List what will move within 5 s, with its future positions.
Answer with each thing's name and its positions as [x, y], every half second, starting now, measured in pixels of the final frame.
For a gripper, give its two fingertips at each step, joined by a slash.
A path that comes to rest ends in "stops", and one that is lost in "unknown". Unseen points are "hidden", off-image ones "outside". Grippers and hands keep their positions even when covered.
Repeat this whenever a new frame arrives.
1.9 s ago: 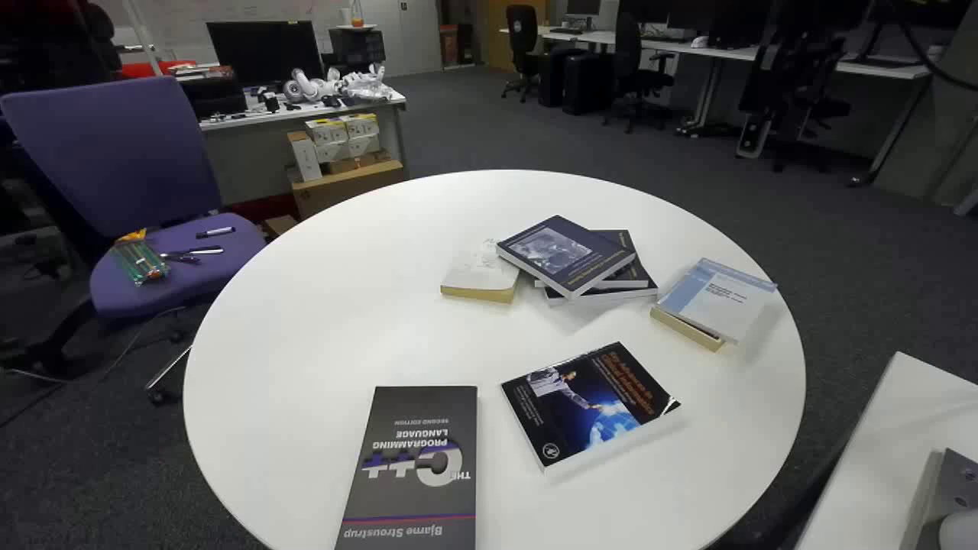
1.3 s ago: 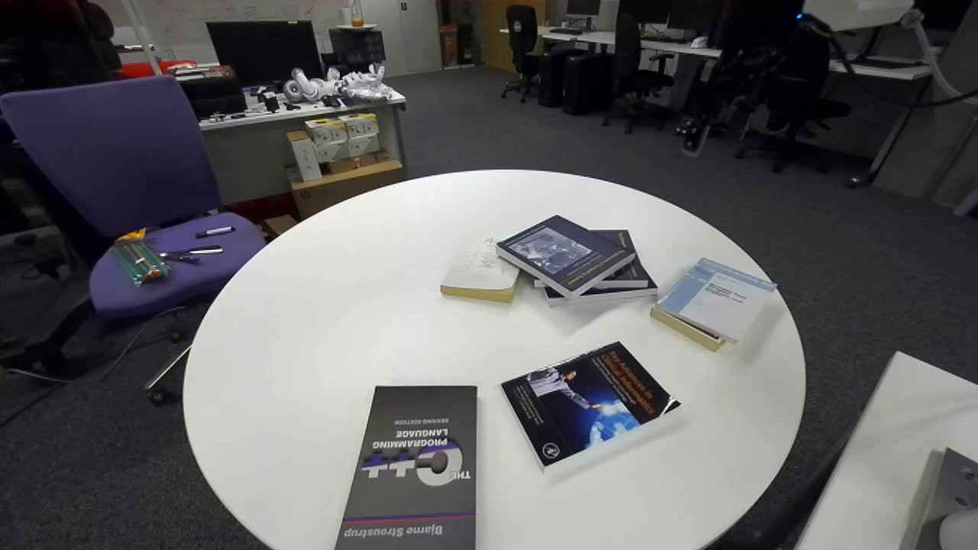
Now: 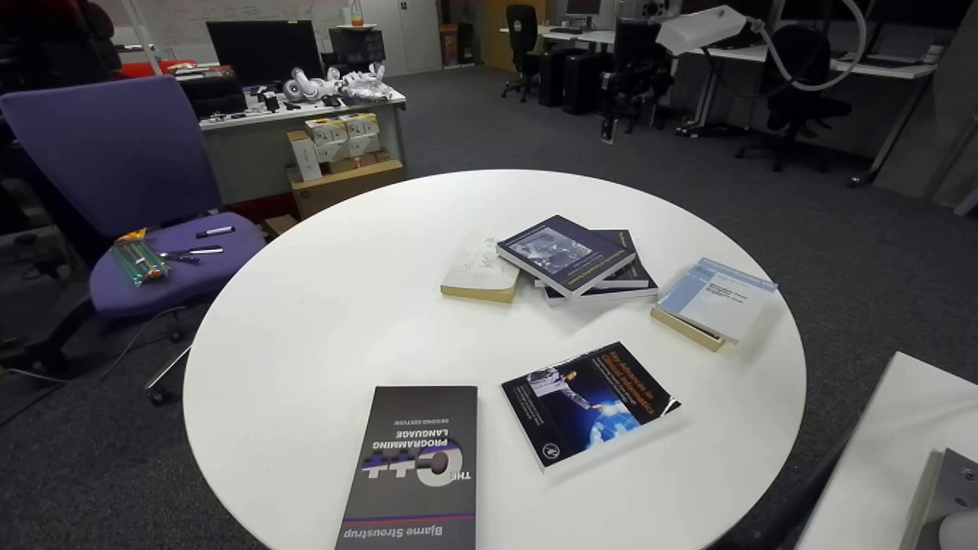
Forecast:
gripper: [644, 126]/[610, 141] [633, 137]/[599, 152] [597, 159]/[565, 174] [565, 174]/[533, 190] [552, 180]/[522, 199] [552, 183]/[523, 202] [555, 187]/[526, 206] [553, 211]/[525, 230] [545, 213]/[516, 232] [544, 214]/[515, 231] [540, 224]/[512, 240]

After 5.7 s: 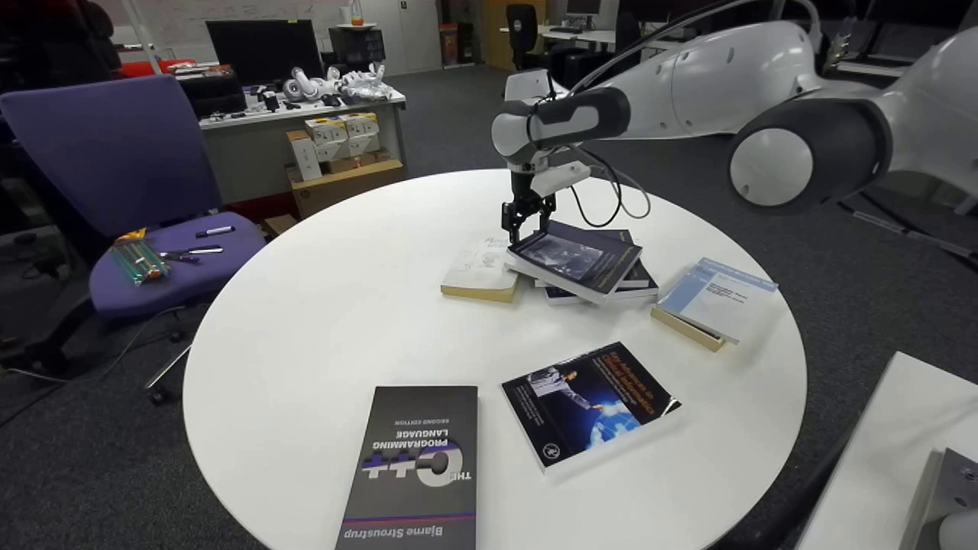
gripper: [544, 231]/[517, 245] [543, 225]/[520, 241] [536, 217]/[517, 237] [527, 233]/[509, 251] [529, 249]/[516, 265] [528, 248]/[519, 263] [527, 252]/[522, 266] [530, 243]/[530, 261] [530, 233]/[523, 252] [529, 183]/[511, 205] [542, 166]/[524, 189]

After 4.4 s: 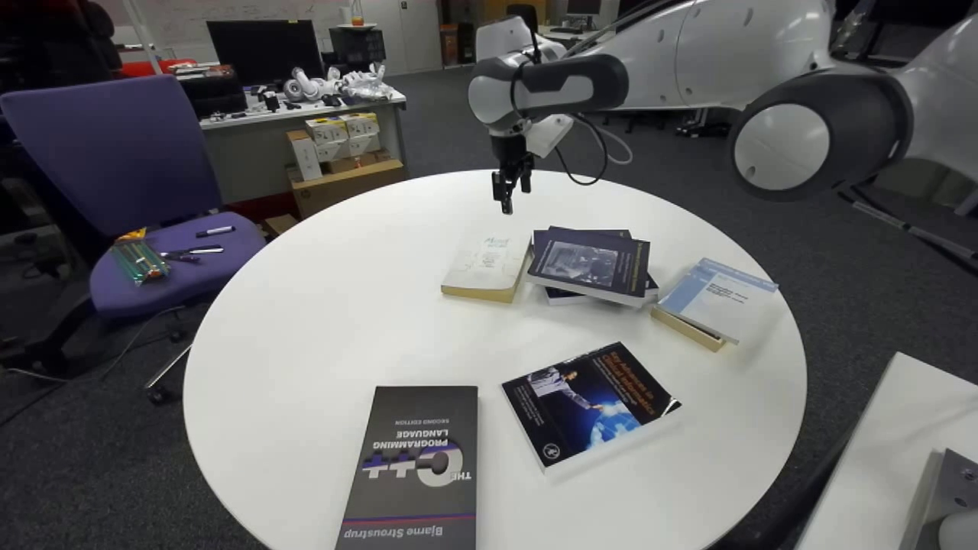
gripper: [526, 193]/[509, 213] [540, 167]/[522, 189] [546, 163]/[528, 185] [537, 170]/[520, 193] [509, 188]/[496, 212] [509, 209]/[500, 233] [527, 225]/[520, 249] [565, 249]/[560, 273] [611, 273]/[607, 301] [612, 281]/[608, 310] [605, 296]/[601, 325]

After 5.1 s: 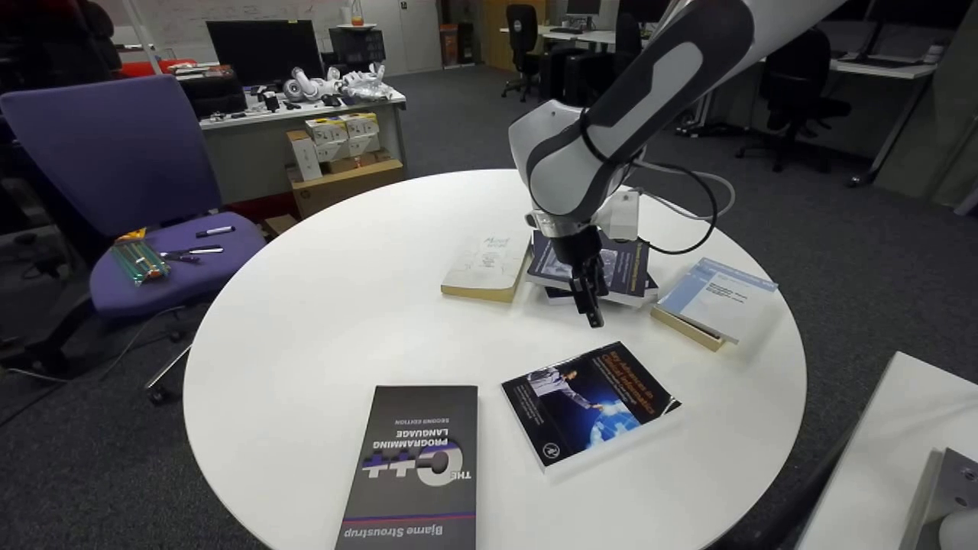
gripper: [603, 295]/[598, 325] [595, 300]/[589, 331] [605, 296]/[587, 325] [627, 280]/[602, 305] [624, 282]/[600, 309] [622, 260]/[599, 287] [629, 243]/[598, 261] [620, 229]/[583, 239] [621, 213]/[584, 220] [618, 210]/[582, 217] [604, 223]/[569, 229]

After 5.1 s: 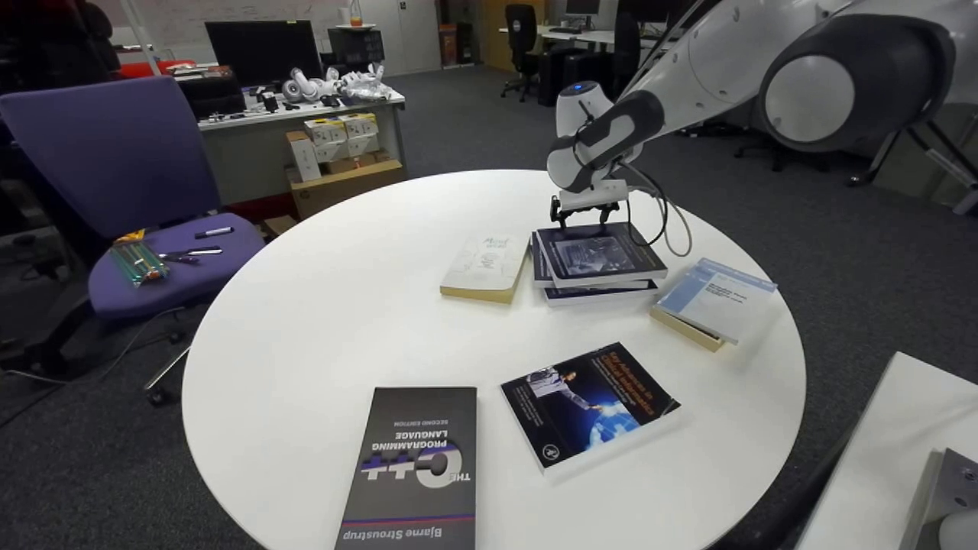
dark blue book with cover picture: [599, 254] [597, 258] [597, 258] [597, 259] [596, 265] [595, 271] [594, 275] stops
gripper: [602, 224]/[567, 231] [589, 233]/[554, 239] [598, 210]/[563, 214] [602, 227]/[568, 232] [599, 231]/[565, 237] [594, 243]/[561, 248] [595, 251]/[561, 256] [595, 238]/[560, 240] [589, 231]/[554, 234] [585, 249]/[550, 253] [576, 256]/[541, 257]

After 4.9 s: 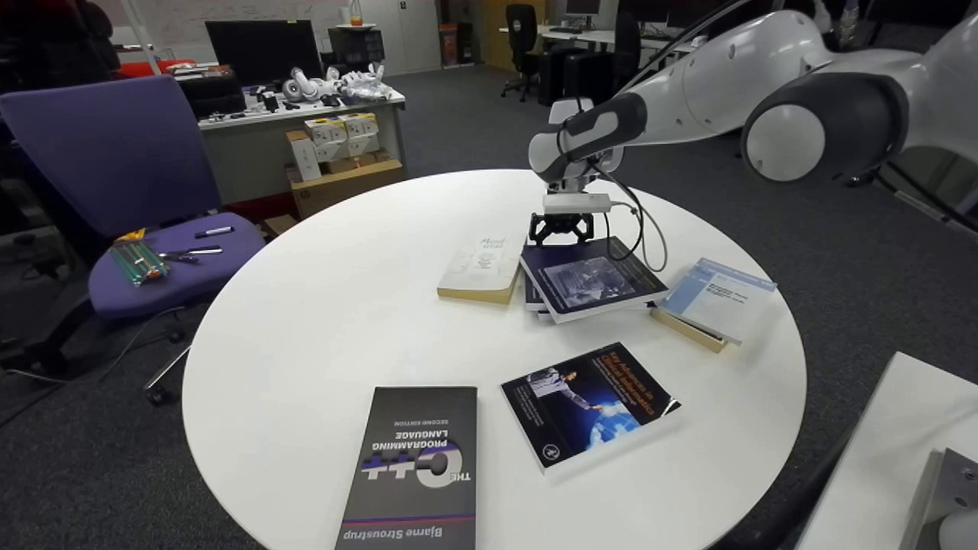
gripper: [578, 254]/[542, 256] [568, 262]/[534, 260] [566, 260]/[531, 260] [557, 265]/[523, 265] [551, 271]/[518, 272] [558, 247]/[525, 253] [577, 227]/[550, 240] [616, 258]/[596, 279] [642, 275]/[628, 299] [641, 289]/[635, 320] [686, 322]/[690, 361]

